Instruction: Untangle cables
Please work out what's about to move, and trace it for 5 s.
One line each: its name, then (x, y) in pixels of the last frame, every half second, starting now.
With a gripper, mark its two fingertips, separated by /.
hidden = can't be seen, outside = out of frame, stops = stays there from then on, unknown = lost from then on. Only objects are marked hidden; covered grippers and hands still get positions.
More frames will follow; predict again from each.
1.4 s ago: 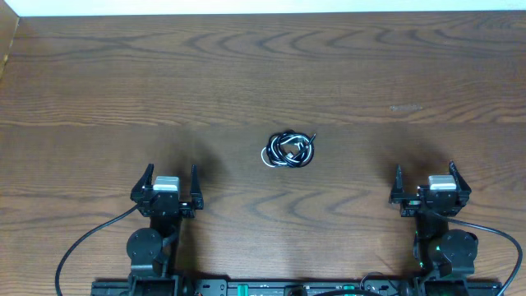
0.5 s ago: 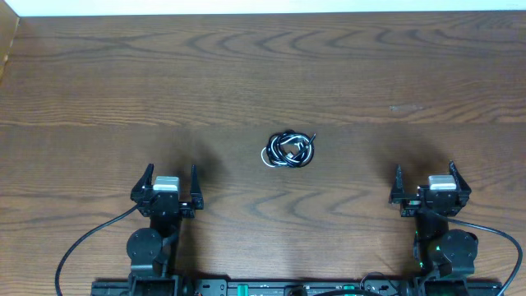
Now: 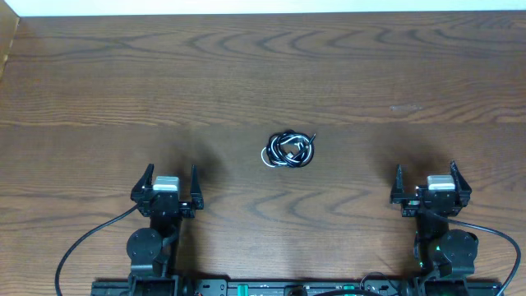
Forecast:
white cable: (287, 151) (287, 151) (287, 151) (287, 151) (290, 153) (291, 157) (321, 157) (311, 161) (285, 160) (312, 157) (318, 162)
thin black cable: (291, 149) (291, 149) (291, 149) (291, 149) (293, 150) (294, 155) (321, 158) (313, 164) (296, 173) (305, 183) (306, 185)
thick black cable: (290, 149) (290, 149) (290, 149) (290, 149) (292, 150) (293, 155) (321, 156) (307, 158) (279, 160) (310, 155) (315, 160)
robot's left gripper: (153, 166)/(193, 169) (163, 173)/(200, 174) (172, 190)/(207, 183) (178, 155)/(216, 148) (256, 132)/(285, 133) (278, 152)/(280, 152) (308, 146)/(310, 147) (296, 152)/(298, 152) (273, 149)/(275, 150) (302, 148)/(304, 149) (313, 155)/(314, 156)
robot's right gripper: (400, 165)/(449, 163) (392, 172)/(439, 168) (386, 167)/(430, 168) (378, 163)/(420, 162) (378, 163)/(420, 163) (377, 162)/(419, 162) (341, 153)/(363, 153) (350, 159)/(350, 159) (394, 153)/(420, 166) (332, 160)/(352, 166) (340, 163)/(342, 164)

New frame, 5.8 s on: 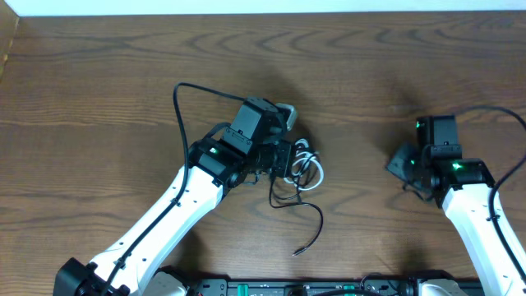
white cable: (304, 166) (321, 165) (326, 164) (312, 168) (320, 179) (326, 183) (329, 165) (333, 141) (345, 168) (337, 165) (331, 166)
thin black cable: (296, 189) (306, 187) (303, 183) (291, 180) (298, 180) (298, 185) (278, 166) (253, 141) (260, 158) (282, 170) (291, 175)
thick black cable: (299, 166) (316, 164) (314, 158) (298, 160) (312, 164) (314, 170) (321, 157) (329, 137) (337, 175) (322, 174) (315, 174)
robot's left gripper: (292, 154)/(293, 154) (319, 154)/(320, 154) (307, 141)/(308, 141) (270, 140)/(271, 140) (309, 149)/(310, 149) (314, 156)/(315, 157) (240, 148)/(241, 148) (196, 109)/(197, 108) (195, 123)/(198, 122) (265, 149)/(290, 151) (299, 164)/(311, 170)
robot's right gripper: (393, 161)/(407, 170) (321, 168)/(335, 167) (345, 176)/(345, 176) (427, 183)/(428, 184) (342, 152)/(359, 151) (347, 172)/(347, 172) (414, 190)/(414, 190) (360, 138)/(360, 138) (374, 171)/(374, 171) (340, 165)/(340, 165) (335, 166)/(335, 166)

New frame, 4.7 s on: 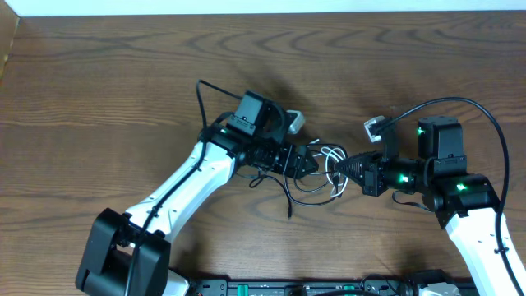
white cable: (333, 165) (330, 166) (357, 163) (385, 154) (395, 183) (394, 183) (392, 184) (390, 184) (390, 184) (394, 194) (394, 197)
thin black cable: (292, 175) (290, 175) (258, 166) (233, 158) stops
thick black cable: (317, 175) (314, 173) (287, 163) (266, 151) stops
robot's left gripper: (293, 160)/(317, 168) (295, 162)/(296, 162) (214, 135)/(215, 135) (209, 133)/(211, 133) (212, 136)/(214, 136) (213, 136)/(215, 136) (213, 137)/(215, 137) (213, 139)/(214, 139) stops
robot's right gripper: (338, 165)/(338, 165) (335, 166)/(335, 166) (421, 185)/(421, 185) (433, 116)/(433, 116) (522, 86)/(523, 87) (411, 164)/(440, 175) (382, 183)/(395, 188) (502, 109)/(502, 109) (407, 161)/(441, 177) (366, 200)/(398, 204) (364, 207)/(379, 210)

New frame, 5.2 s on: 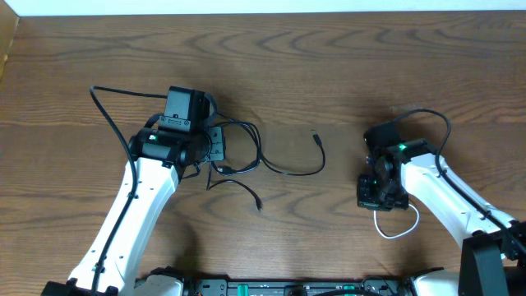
white cable: (394, 197) hidden hidden (513, 147) (504, 128) stops
thin black cable: (234, 158) (234, 158) (234, 158) (234, 158) (248, 156) (274, 152) (285, 154) (281, 154) (273, 151) (273, 154) (278, 155)
thick black cable: (265, 150) (265, 150) (265, 150) (265, 150) (279, 154) (305, 160) (310, 164) (306, 163) (300, 160) (300, 162) (304, 164)
robot's left gripper: (213, 142)/(214, 142) (212, 143)/(214, 143) (212, 143)/(214, 143) (212, 143)/(214, 143) (218, 140)/(220, 140) (292, 126)/(292, 127) (302, 135)/(303, 136) (279, 123)/(280, 123) (289, 121)/(289, 121) (291, 121)/(291, 121) (304, 128)/(304, 128)
robot's right gripper: (370, 205)/(370, 205) (446, 86)/(446, 86) outside outside (454, 92)/(489, 110) (327, 131)/(359, 129) (288, 123)/(303, 115) (282, 123)/(302, 106) (287, 120)/(300, 100) (288, 116)/(297, 93) (280, 116)/(287, 94)

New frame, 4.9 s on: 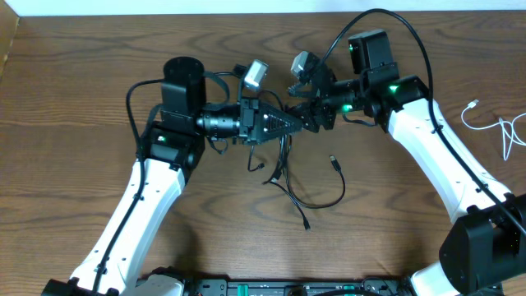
thin black cable: (278, 155) (282, 155) (283, 158) (296, 142) (263, 150) (215, 150) (268, 150) (316, 173) (314, 181) (310, 179) (363, 149)
thick black cable: (303, 164) (308, 166) (329, 147) (399, 98) (438, 120) (498, 170) stops
robot's left gripper: (301, 126)/(301, 126) (307, 129)/(307, 129) (258, 145)/(265, 144) (242, 149)/(243, 149) (189, 155)/(190, 154) (151, 156)/(152, 155) (239, 145)/(240, 145) (313, 168)/(314, 169) (313, 171)/(314, 172) (312, 171)/(313, 172) (272, 154)/(299, 173)
robot's right gripper: (281, 116)/(289, 94) (295, 112)/(295, 112) (342, 98)/(342, 98) outside outside outside (524, 81)/outside (391, 108)/(424, 109) (320, 109)/(345, 119) (316, 131)/(316, 131) (362, 116)/(362, 116)

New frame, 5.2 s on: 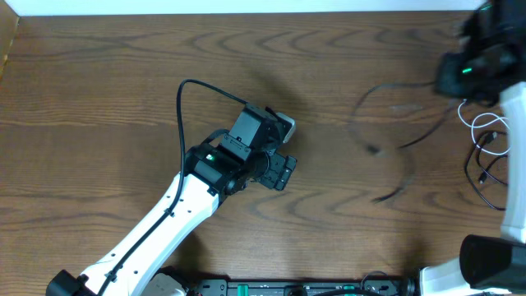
thin black cable: (400, 130) (490, 132) (491, 124) (481, 120) (481, 120) (484, 137) (476, 170) (472, 175) stops
robot's left gripper: (266, 151)/(294, 168) (264, 153)/(292, 169) (263, 153)/(292, 170) (265, 151)/(293, 167) (263, 153)/(292, 169) (263, 154)/(292, 170) (262, 155)/(291, 171) (243, 146)/(279, 151) (203, 153)/(240, 147) stops
robot's right gripper: (456, 81)/(456, 81) outside outside (509, 79)/outside outside outside (509, 152)/(524, 169) (464, 100)/(504, 119) (400, 120)/(446, 124) (393, 159)/(427, 183) (399, 164)/(416, 178)

